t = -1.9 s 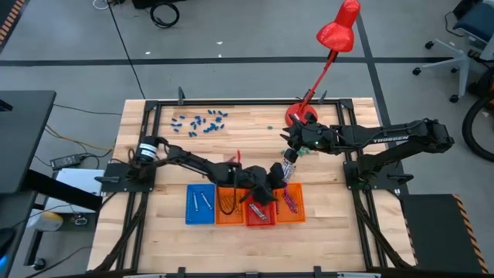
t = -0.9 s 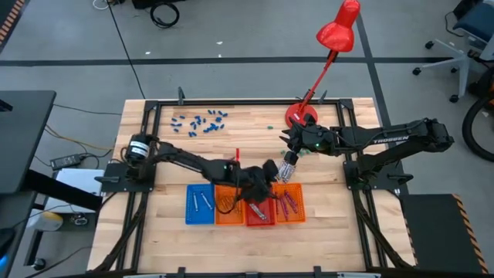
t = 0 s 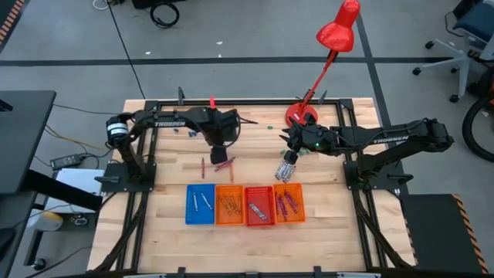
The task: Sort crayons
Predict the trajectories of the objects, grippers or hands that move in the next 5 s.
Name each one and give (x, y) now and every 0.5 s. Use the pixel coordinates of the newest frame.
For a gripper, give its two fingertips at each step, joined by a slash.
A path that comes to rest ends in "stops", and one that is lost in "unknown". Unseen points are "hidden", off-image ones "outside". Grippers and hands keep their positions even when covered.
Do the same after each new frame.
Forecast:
purple crayon: (226, 163) (226, 163) (226, 163) (226, 163) (226, 163) (225, 162) (235, 154) (261, 160) (275, 177) (287, 190) (289, 192)
robot's left gripper: (222, 147)/(223, 152) (222, 156)/(223, 161) (224, 157)/(225, 162) (222, 158)/(223, 163) (221, 158)/(221, 161) (223, 157)/(223, 158) (234, 153)/(234, 154) (261, 160)/(261, 161) (281, 175)/(281, 176) (291, 190)/(291, 191) (288, 194)/(288, 195)
robot's right gripper: (280, 136)/(282, 131) (279, 135)/(281, 130) (279, 135)/(281, 130) (279, 135)/(281, 130) (279, 135)/(281, 130) (279, 135)/(281, 130) (279, 135)/(281, 130) (279, 135)/(282, 130) (287, 128)/(291, 124) (291, 131)/(294, 126) (291, 131)/(294, 126)

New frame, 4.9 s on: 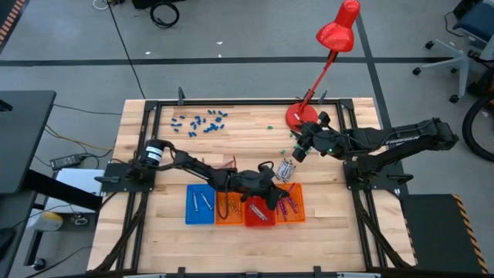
purple crayon: (289, 192) (289, 193) (292, 197) (295, 201) stops
purple crayon: (224, 166) (224, 166) (224, 166) (224, 166) (224, 166) hidden hidden hidden hidden hidden (281, 185)
robot's left gripper: (288, 193)/(289, 194) (287, 194)/(288, 196) (288, 191)/(289, 194) (266, 170)/(267, 175) (236, 159)/(236, 163) (225, 158)/(225, 163) (225, 163)/(225, 167) (224, 167)/(224, 169) (230, 160)/(230, 161) (263, 165)/(263, 166) (285, 190)/(285, 192)

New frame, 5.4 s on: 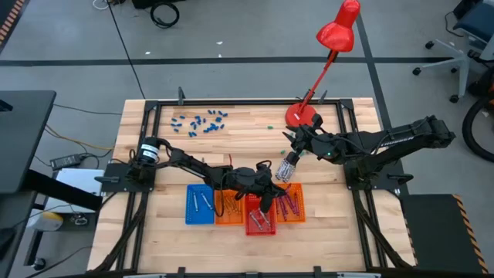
purple crayon: (285, 192) (290, 200) (292, 203) stops
robot's left gripper: (286, 192)/(286, 193) (284, 190)/(285, 195) (268, 172)/(268, 178) (244, 161)/(245, 167) (238, 154)/(239, 161) (218, 155)/(220, 161) (201, 157)/(205, 160) (195, 160)/(200, 163) (201, 164)/(207, 166) (220, 165)/(225, 168) (223, 164)/(228, 167)
robot's right gripper: (283, 132)/(286, 128) (283, 132)/(286, 127) (278, 149)/(280, 144) (269, 148)/(272, 144) (271, 158)/(273, 154) (272, 144)/(274, 139) (259, 142)/(261, 138) (260, 158)/(261, 153) (261, 163)/(261, 158) stops

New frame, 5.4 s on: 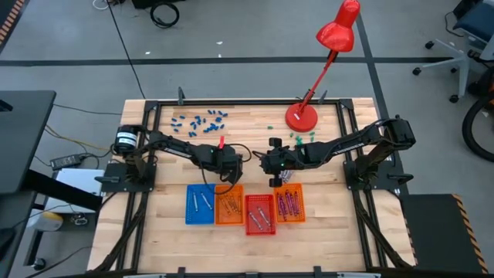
purple crayon: hidden hidden (272, 171) (280, 178) (290, 194) (293, 198) (296, 201) (297, 205) stops
robot's left gripper: (224, 165)/(227, 167) (234, 164)/(234, 165) (266, 163)/(267, 163) (279, 176)/(279, 177) (290, 191)/(290, 191) (291, 195)/(292, 196) (287, 191)/(291, 194) (276, 172)/(280, 179) (269, 159)/(270, 167) (247, 151)/(249, 159) (235, 153)/(237, 161)
robot's right gripper: (260, 166)/(260, 160) (268, 163)/(268, 158) (289, 142)/(291, 137) (297, 132)/(299, 128) (296, 135)/(298, 131) (295, 138)/(297, 133) (295, 138)/(297, 134) (290, 151)/(292, 146) (287, 157)/(290, 154) (290, 168)/(294, 165) (285, 174)/(292, 171)

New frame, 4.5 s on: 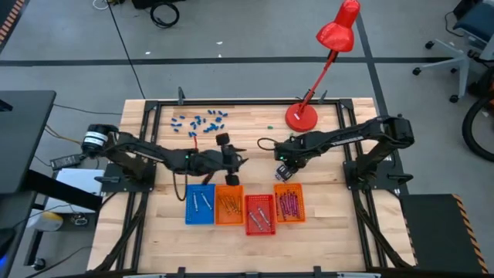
robot's left gripper: (247, 151)/(249, 159) (235, 153)/(237, 161) (235, 173)/(235, 182) stops
robot's right gripper: (290, 168)/(294, 165) (285, 174)/(292, 171) (288, 173)/(295, 171) (312, 185)/(320, 182) (326, 196)/(333, 194) (333, 197)/(341, 197) (334, 197)/(342, 198) (339, 195)/(347, 195) (343, 196)/(351, 195) (342, 196)/(346, 194) (347, 198)/(347, 198)

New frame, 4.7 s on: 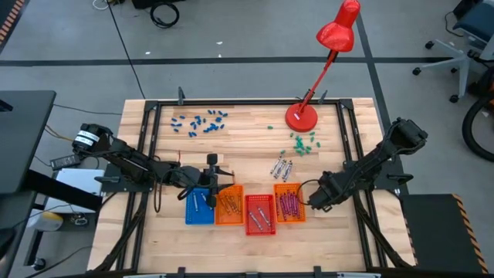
purple crayon: (283, 208) (283, 208) (286, 210) (289, 211) (291, 212) (287, 213) (279, 215) (274, 216) stops
purple crayon: (295, 204) (295, 204) (297, 204) (300, 204) (301, 205) (297, 206) (289, 210) (285, 212) stops
purple crayon: (293, 204) (293, 204) (295, 204) (297, 205) (298, 205) (294, 207) (286, 210) (282, 212) stops
purple crayon: (297, 206) (297, 206) (300, 206) (303, 206) (305, 205) (301, 207) (293, 211) (288, 213) stops
robot's right gripper: (342, 198)/(342, 198) (347, 197)/(347, 197) (347, 195)/(347, 195) (334, 188)/(334, 188) (337, 185)/(337, 185) (338, 192)/(338, 192) (327, 192)/(327, 192) (337, 188)/(340, 187) (332, 185)/(335, 181) (339, 181)/(338, 176) (340, 186)/(337, 178)

